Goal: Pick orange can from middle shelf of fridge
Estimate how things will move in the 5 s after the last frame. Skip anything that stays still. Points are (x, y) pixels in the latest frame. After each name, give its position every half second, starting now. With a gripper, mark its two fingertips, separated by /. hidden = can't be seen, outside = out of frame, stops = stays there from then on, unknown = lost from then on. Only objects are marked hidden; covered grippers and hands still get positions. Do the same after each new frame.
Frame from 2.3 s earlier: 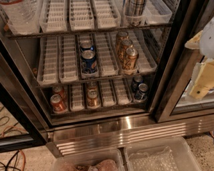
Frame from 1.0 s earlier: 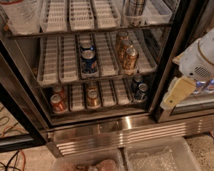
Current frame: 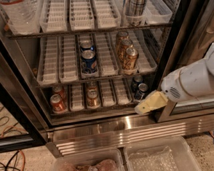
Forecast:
robot gripper with yellow fingers: (137, 112)/(152, 88) (134, 110)/(152, 91) (134, 106)/(154, 89) (133, 92)/(166, 76) (132, 84)/(170, 70) (127, 83)/(167, 69) (117, 85)/(154, 73) (111, 86)/(145, 76) (110, 87)/(144, 77) (107, 84)/(143, 74) (105, 80)/(143, 69)

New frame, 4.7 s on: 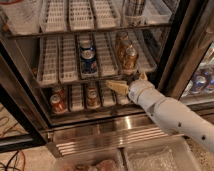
robot gripper with yellow fingers: (107, 83)/(143, 72) (106, 80)/(144, 69) (106, 79)/(144, 68) (108, 77)/(145, 66) (109, 74)/(146, 63) (106, 72)/(143, 61) (108, 67)/(139, 59) (116, 62)/(137, 58) (119, 61)/(137, 58) (119, 61)/(137, 57) (118, 59)/(137, 55)

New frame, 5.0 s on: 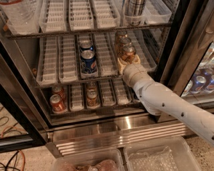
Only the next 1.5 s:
orange can: (128, 57) (127, 55) (130, 61) (135, 71)
orange can: (124, 48) (125, 50) (127, 54) (129, 58)
orange can: (121, 40) (122, 42) (123, 45) (125, 49)
robot gripper with yellow fingers: (118, 59)/(137, 55) (118, 59)/(137, 54) (121, 66)/(140, 59) (124, 76)/(145, 67)

